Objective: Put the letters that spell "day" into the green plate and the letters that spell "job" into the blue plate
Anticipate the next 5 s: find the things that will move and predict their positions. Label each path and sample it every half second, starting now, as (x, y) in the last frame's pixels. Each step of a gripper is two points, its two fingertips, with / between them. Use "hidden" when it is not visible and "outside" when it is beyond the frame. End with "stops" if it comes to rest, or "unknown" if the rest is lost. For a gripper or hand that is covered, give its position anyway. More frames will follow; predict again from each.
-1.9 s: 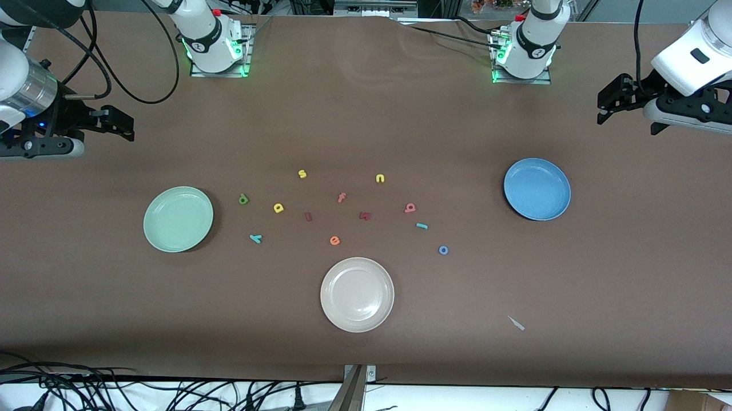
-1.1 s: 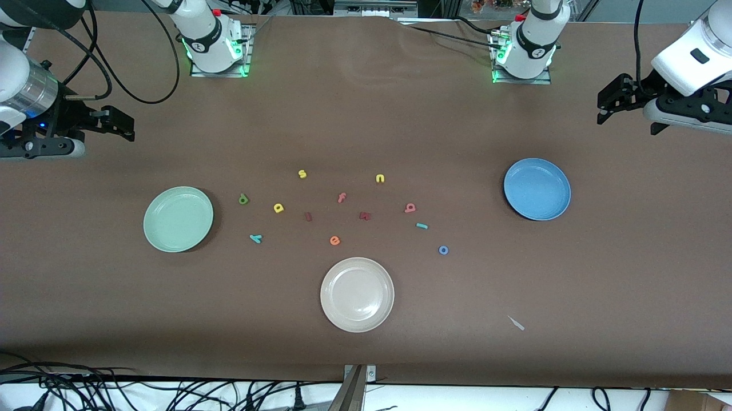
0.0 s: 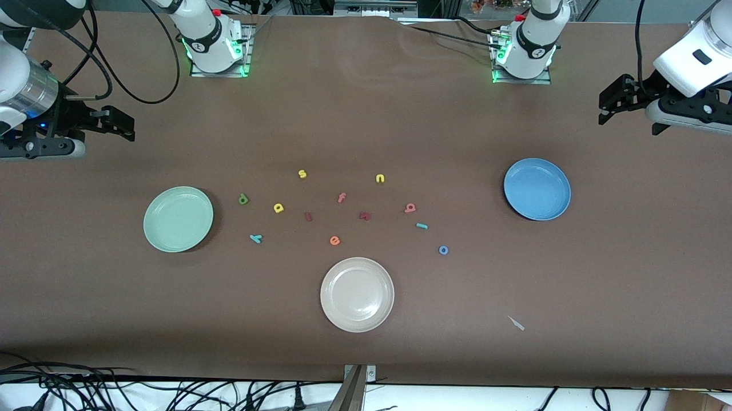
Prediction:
robot's left gripper: (602, 120)/(651, 130) (604, 121)/(653, 130) (608, 121)/(657, 130) (599, 122)/(646, 132) (598, 123)/(645, 132) (588, 121)/(635, 132) (590, 120)/(637, 130) (601, 118)/(648, 126) (596, 119)/(642, 128) stops

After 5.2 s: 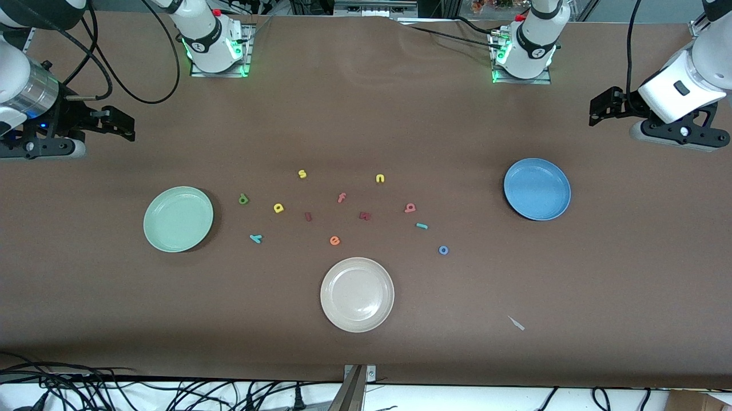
robot's left gripper: (592, 121)/(637, 129) (590, 118)/(634, 126) (586, 117)/(629, 125) (530, 141)/(571, 143) (473, 188)/(508, 179) (441, 239)/(473, 235) (433, 241)/(466, 249) (429, 244)/(459, 255) (431, 242)/(459, 252) (437, 245)/(458, 253) (443, 248)/(451, 252)
robot's right gripper: (86, 139)/(132, 137) (86, 139)/(132, 137) (87, 139)/(132, 137) (87, 139)/(132, 138) (103, 151)/(146, 148) (149, 170)/(189, 164) (186, 185)/(221, 177) (217, 194)/(248, 185) (231, 199)/(258, 186) (229, 205)/(253, 187) (234, 210)/(253, 193)

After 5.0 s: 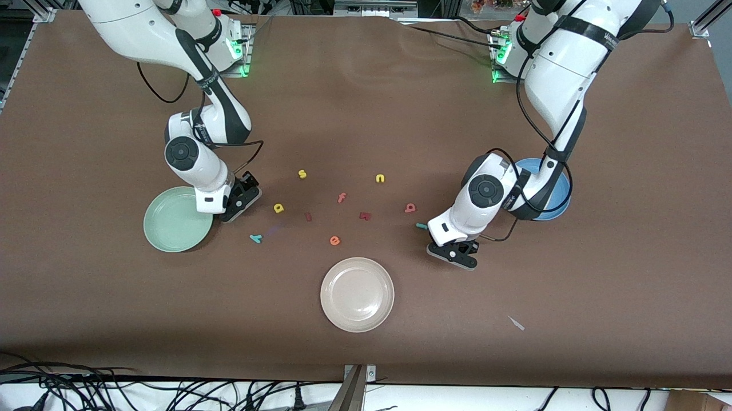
robot's left gripper: (443, 248)/(451, 252) (453, 250)/(462, 253) (509, 216)/(518, 221) (528, 182)/(535, 188) (517, 177)/(539, 196) (464, 187)/(491, 205) (414, 203)/(444, 208) (425, 223)/(455, 216) (412, 219)/(435, 202) (413, 233)/(430, 211) (419, 230)/(427, 219)
robot's right gripper: (234, 210)/(253, 193) (237, 208)/(249, 197) (239, 207)/(247, 200) (238, 205)/(244, 200) (204, 214)/(211, 208) (181, 220)/(197, 212) (193, 221)/(224, 214) (236, 212)/(267, 209) (254, 211)/(283, 207) (258, 210)/(287, 203) (263, 212)/(287, 205)

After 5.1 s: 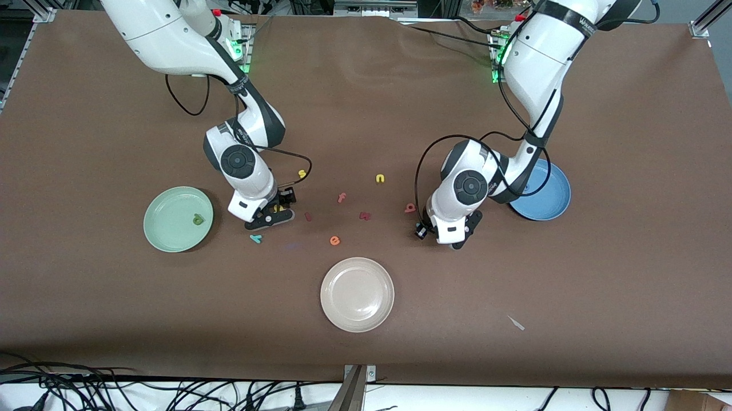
robot's left gripper: (419, 229)/(426, 220) (421, 227)/(423, 224) (435, 223)/(438, 221) (486, 215)/(489, 213) (510, 192)/(513, 192) (526, 189)/(533, 191) (505, 189)/(534, 197) (448, 186)/(478, 198) (413, 186)/(435, 207) (410, 194)/(424, 220) (405, 197)/(416, 221)
robot's right gripper: (264, 212)/(287, 205) (268, 212)/(285, 207) (271, 213)/(286, 209) (275, 213)/(285, 210) (276, 213)/(284, 211) (266, 214)/(275, 212) (221, 224)/(230, 223) (183, 225)/(195, 224) (176, 230)/(208, 226) (210, 229)/(242, 230) (231, 232)/(261, 238)

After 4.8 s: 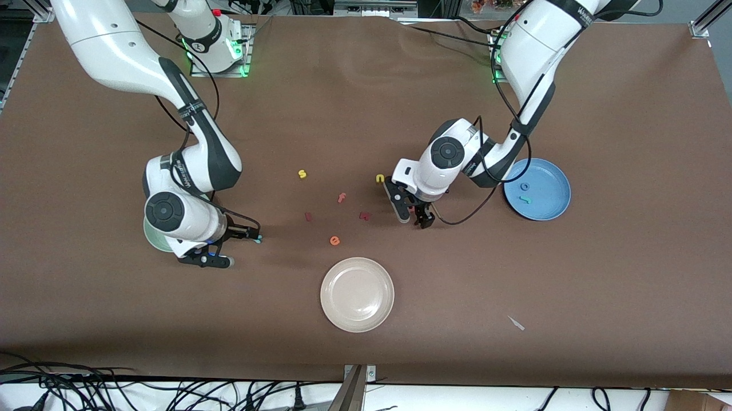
red letter b: (409, 208) (409, 208) (409, 208) hidden hidden hidden (534, 191) hidden hidden hidden hidden
robot's left gripper: (406, 197)/(418, 222) (407, 204)/(412, 218) (409, 209)/(411, 216) (431, 208)/(434, 216) (489, 191)/(493, 200) (525, 182)/(527, 191) (533, 183)/(536, 196) (535, 188)/(547, 217) (538, 186)/(557, 214) (528, 178)/(559, 200) (568, 150)/(612, 162)
robot's right gripper: (222, 231)/(252, 235) (237, 233)/(265, 240) (243, 237)/(271, 245) (241, 234)/(269, 243) (244, 234)/(266, 240) (248, 236)/(263, 240) (250, 237)/(260, 239) (249, 237)/(260, 240) (229, 234)/(241, 235) (191, 223)/(203, 223) (176, 217)/(198, 215)

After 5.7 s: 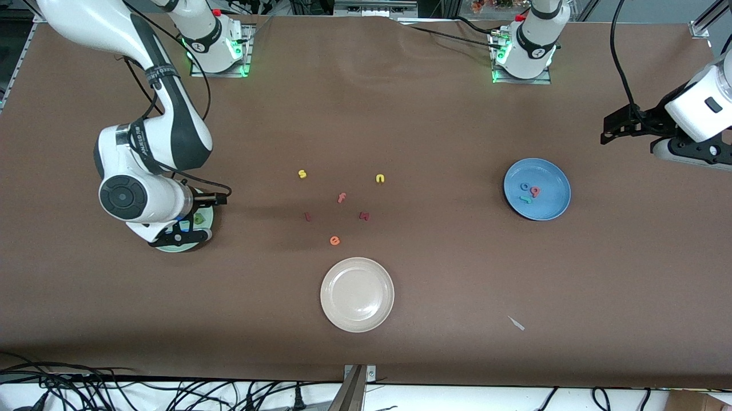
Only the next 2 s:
robot's left gripper: (603, 139)/(649, 147) (599, 149)/(645, 154) (602, 161)/(647, 165) (606, 152)/(650, 151) (604, 151)/(648, 150)
robot's right gripper: (184, 204)/(218, 201) (171, 187)/(208, 184) (134, 164)/(178, 161) (86, 131)/(132, 133) (78, 139)/(123, 137)

